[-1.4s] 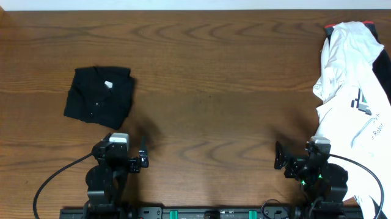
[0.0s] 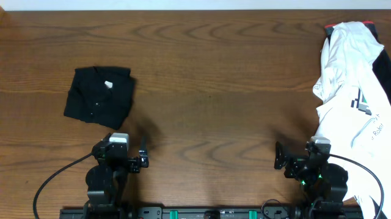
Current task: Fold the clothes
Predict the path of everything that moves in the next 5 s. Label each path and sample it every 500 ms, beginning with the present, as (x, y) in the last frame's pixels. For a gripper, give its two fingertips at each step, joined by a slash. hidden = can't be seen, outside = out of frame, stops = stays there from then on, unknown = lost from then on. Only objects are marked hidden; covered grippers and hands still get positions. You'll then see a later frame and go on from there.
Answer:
white T-shirt with robot print: (353, 113) (353, 113) (353, 113) (353, 113) (353, 113) (353, 113) (353, 113) (353, 113) (353, 113) (350, 113) (334, 113)
robot's left gripper: (112, 134)/(144, 136) (112, 134)/(144, 136) (112, 134)/(144, 136) (112, 134)/(144, 136) (116, 134)/(147, 136) (130, 134)/(158, 139) (112, 109)/(144, 107) (108, 99)/(142, 95) (107, 102)/(141, 98) stops
robot's right gripper: (278, 143)/(306, 144) (278, 143)/(306, 144) (278, 143)/(306, 144) (278, 143)/(306, 144) (279, 139)/(302, 146) (267, 141)/(288, 139) (271, 120)/(297, 121) (291, 90)/(321, 97) (307, 120)/(329, 130) (314, 139)/(322, 143) (274, 113)/(274, 113)

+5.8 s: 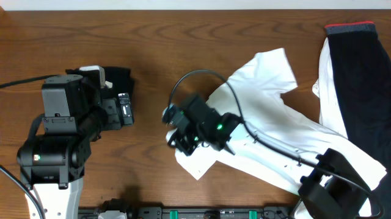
white T-shirt with robot print: (270, 130) (267, 131) (264, 131) (264, 131) (264, 131) (239, 120) (217, 110) (208, 106) stops
robot's left gripper: (92, 102)/(129, 99) (91, 102)/(129, 99) (151, 80)/(177, 88) (207, 72)/(225, 86) (217, 87)/(227, 94) (193, 72)/(194, 72) (145, 57)/(153, 55) (129, 64)/(154, 61) (139, 130)/(161, 126) (157, 153)/(179, 150) (162, 159)/(163, 159)
robot's right gripper: (170, 144)/(173, 141) (195, 112)/(210, 105) (236, 95)/(255, 95) (261, 105)/(281, 109) (264, 105)/(284, 110) (264, 105)/(285, 110) (264, 104)/(286, 109) (273, 113)/(298, 119) stops

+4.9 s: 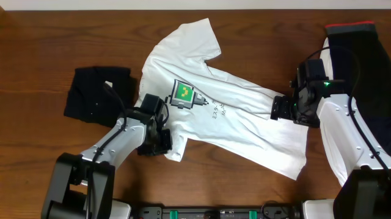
white T-shirt with robot print: (208, 106) (208, 107) (210, 115) (211, 115) (213, 110) (212, 108) (211, 109) (211, 109) (217, 112) (227, 116) (227, 116)
robot's left gripper: (163, 154)/(165, 153) (145, 154)/(145, 154) (125, 158)/(126, 158) (125, 159)/(125, 158) (125, 158)/(125, 157) (121, 161)/(129, 153) (127, 132)/(136, 128) (129, 130)/(139, 126) (129, 128)/(139, 124) (128, 124)/(141, 120) (151, 84)/(166, 84)
robot's right gripper: (273, 115)/(300, 121) (275, 115)/(303, 122) (286, 99)/(308, 106) (288, 103)/(297, 107) (293, 71)/(296, 72) (289, 65)/(310, 73) (294, 98)/(315, 108) (274, 141)/(296, 149) (303, 149)/(303, 149) (322, 140)/(330, 143) (301, 94)/(317, 102)

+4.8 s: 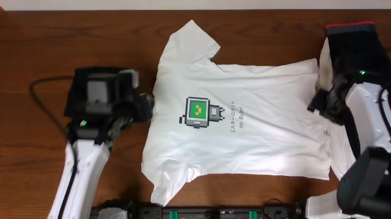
white T-shirt with robot print: (227, 116) (227, 116) (226, 115) (209, 106) (209, 106) (209, 106) (209, 106) (209, 106) (209, 107) (211, 107) (213, 108)
robot's left gripper: (140, 101)/(154, 100) (158, 78)/(171, 78) (160, 73)/(163, 73) (133, 69)/(148, 68) (116, 68)/(145, 66) (99, 124)/(132, 113) (130, 169)/(156, 155) (141, 182)/(158, 171) (145, 180)/(156, 174) stops
robot's right gripper: (312, 110)/(330, 119) (283, 96)/(299, 102) (280, 96)/(295, 101) (276, 90)/(293, 95) (277, 98)/(295, 104) (288, 106)/(308, 111) (290, 105)/(314, 111) (290, 105)/(317, 112) (282, 141)/(304, 150) (279, 154)/(298, 165) (302, 161)/(302, 161)

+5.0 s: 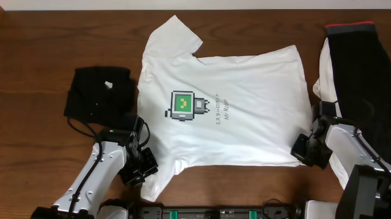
robot's left gripper: (146, 180)/(155, 174) (147, 180)/(154, 176) (144, 184)/(160, 176) (154, 186)/(168, 181) (160, 188)/(161, 188) (157, 161)/(157, 161) (143, 159)/(153, 156) (159, 164)/(171, 164) (167, 174)/(178, 176) (164, 178)/(176, 180) (169, 178)/(182, 180)
robot's right gripper: (302, 161)/(302, 161) (303, 150)/(303, 150) (302, 147)/(302, 147) (302, 145)/(302, 145) (302, 145)/(302, 145) (291, 130)/(291, 130) (291, 126)/(291, 126) stops

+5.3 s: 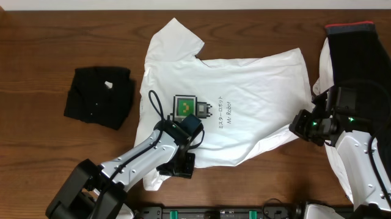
robot's left gripper: (174, 174)/(188, 177) (167, 169)/(181, 170) (173, 177)/(174, 177) (178, 173)/(181, 174) (164, 176)/(178, 177) (160, 174)/(179, 175) (163, 186)/(180, 185) (175, 187)/(176, 187) (163, 187)/(183, 185) (169, 195)/(186, 193) (175, 192)/(186, 190)
robot's right gripper: (291, 126)/(291, 126) (291, 127)/(291, 127) (291, 127)/(291, 127) (293, 129)/(293, 129) (304, 134)/(304, 134) (316, 132)/(316, 132) stops

